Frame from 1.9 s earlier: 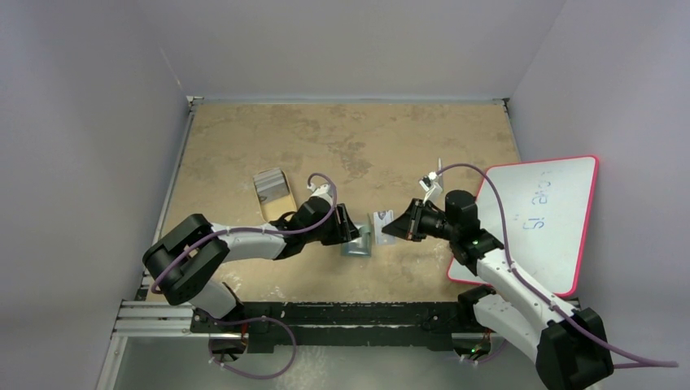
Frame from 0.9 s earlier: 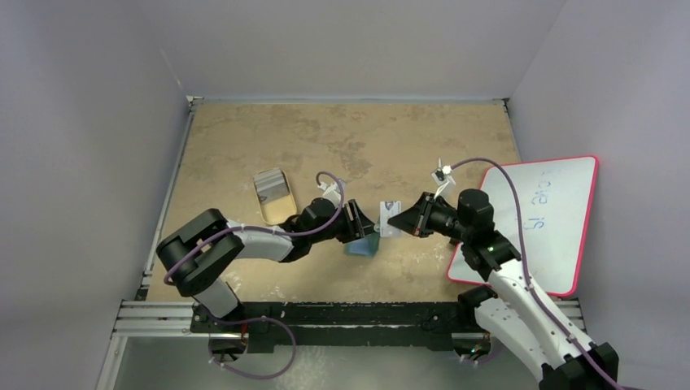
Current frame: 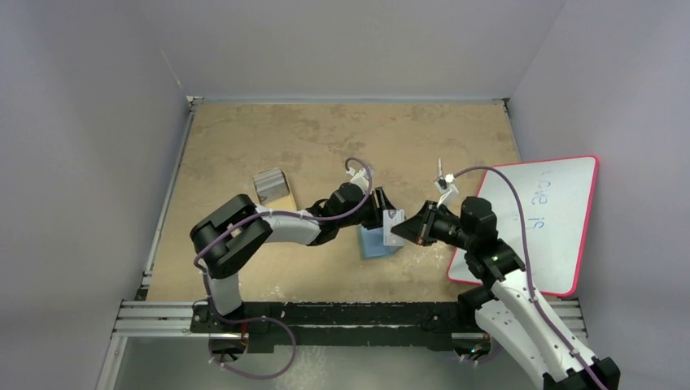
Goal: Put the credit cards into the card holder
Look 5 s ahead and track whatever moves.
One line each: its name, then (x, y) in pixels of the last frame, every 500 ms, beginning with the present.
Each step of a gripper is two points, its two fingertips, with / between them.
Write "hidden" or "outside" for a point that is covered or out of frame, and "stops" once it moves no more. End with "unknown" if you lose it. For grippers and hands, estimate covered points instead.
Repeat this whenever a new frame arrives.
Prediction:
silver credit card: (394, 227) (391, 236) (392, 234) (401, 232) (401, 232) (396, 233) (390, 233) (385, 233) stops
robot's left gripper: (395, 220)/(405, 218) (398, 222)/(406, 221) (392, 213)/(402, 211) (382, 202)/(393, 201) (353, 235)/(365, 233) (362, 230)/(368, 229) (347, 240)/(349, 239) stops
robot's right gripper: (392, 228)/(392, 228) (390, 237)/(390, 237) (391, 236)/(391, 236) (399, 238)/(399, 238) (395, 236)/(395, 236) (391, 235)/(391, 235) (381, 237)/(381, 237) (378, 237)/(378, 237) stops

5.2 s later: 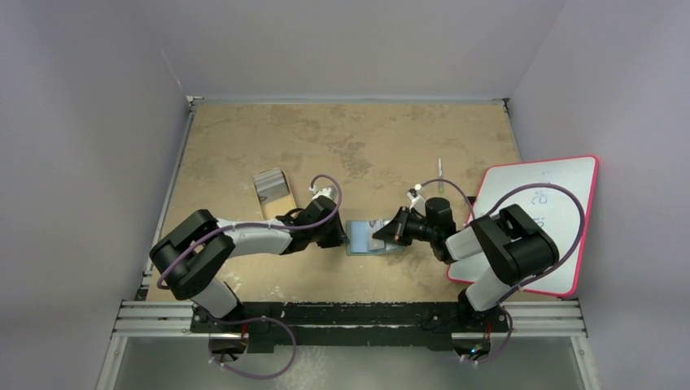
silver credit card: (381, 235) (387, 232) (388, 233) (379, 235) (376, 235) (373, 236) (368, 237) (363, 238) stops
robot's left gripper: (346, 241)/(348, 241) (347, 241)/(349, 241) (350, 241)/(352, 241) (353, 242)/(355, 241) (352, 242)/(354, 242) (352, 242)/(354, 242) (349, 242)/(351, 242) (343, 230)/(349, 229) (347, 231)/(357, 228) stops
robot's right gripper: (373, 234)/(373, 234) (382, 226)/(387, 228) (389, 231)/(393, 232) (377, 235)/(381, 235) (379, 229)/(389, 231) (374, 229)/(383, 231) (367, 233)/(372, 234) (372, 233)/(376, 234) stops

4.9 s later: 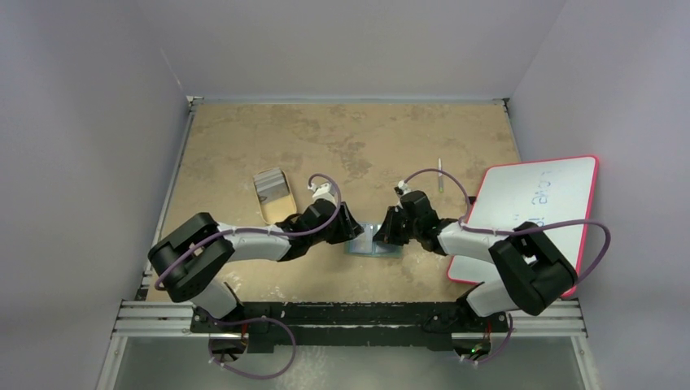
robot's left gripper: (352, 231)/(362, 229) (352, 233)/(362, 231) (360, 229)/(368, 227) (366, 228)/(367, 228) (364, 232)/(369, 231) (352, 235)/(360, 233) (353, 235)/(361, 233) (357, 233)/(365, 231) stops

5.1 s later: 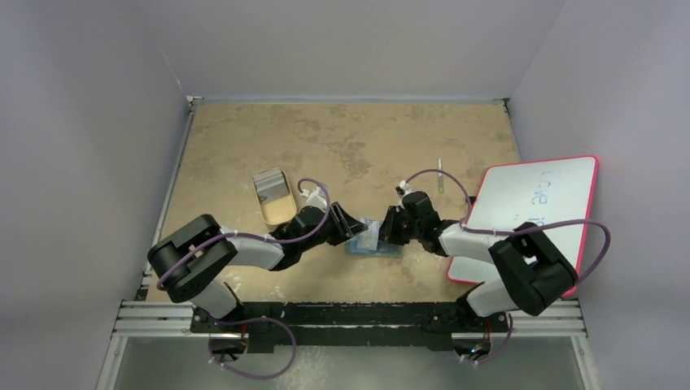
silver credit card: (368, 235) (368, 234) (368, 234) (369, 237) (373, 239) (380, 240) stops
robot's left gripper: (362, 231)/(368, 227) (361, 230)/(367, 227) (362, 231)/(363, 231) (366, 232)/(366, 232) (370, 230)/(372, 230) (381, 233)/(384, 232) (372, 231)/(377, 230) (318, 200)/(327, 198) (268, 199)/(282, 197) (264, 180)/(280, 189) (255, 182)/(268, 195)
robot's right gripper: (373, 237)/(375, 238) (373, 236)/(377, 237) (375, 235)/(379, 236) (378, 235)/(383, 236) (381, 236)/(385, 236) (383, 231)/(389, 232) (390, 221)/(396, 223) (378, 231)/(385, 232) (378, 221)/(387, 222) (386, 199)/(397, 198) (390, 198)/(401, 197)

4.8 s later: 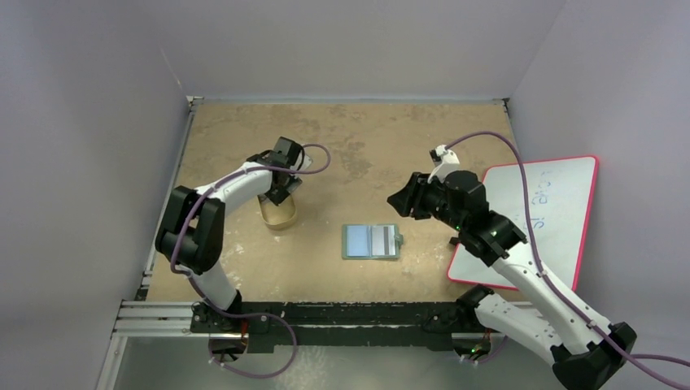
silver credit card: hidden hidden hidden hidden (328, 192) (356, 225) (362, 239) (362, 241) (365, 241) stops
beige tray with card stack: (276, 200) (274, 197) (273, 192) (272, 189) stops
robot's left gripper: (259, 185)/(272, 198) (256, 179)/(264, 187) (260, 185)/(260, 186) (273, 176)/(274, 176) (327, 201)/(327, 201) (359, 235)/(360, 235) (360, 248)/(361, 248) (357, 251)/(357, 251) (360, 250)/(361, 250) stops
robot's right gripper: (389, 197)/(401, 197) (392, 197)/(404, 196) (393, 196)/(405, 196) (391, 205)/(402, 205) (391, 228)/(404, 229) (389, 234)/(400, 235) stops

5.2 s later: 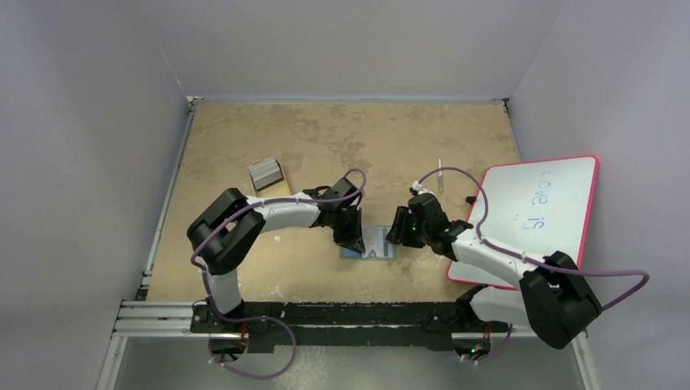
robot's left gripper: (363, 251)/(364, 251) (362, 249)/(366, 249) (364, 246)/(365, 245) (361, 251)/(361, 250) (359, 252)/(360, 252) (361, 249)/(364, 249) (364, 243)/(370, 243) (371, 242)/(376, 241) (362, 232)/(373, 231) (307, 181)/(331, 186) (267, 167)/(286, 182)
robot's right gripper: (387, 237)/(398, 239) (387, 237)/(398, 239) (386, 237)/(398, 238) (385, 238)/(396, 239) (384, 238)/(395, 239) (382, 237)/(393, 239) (382, 238)/(393, 240) (381, 237)/(391, 239) (383, 234)/(394, 237) (388, 223)/(399, 225) (392, 216)/(404, 217)

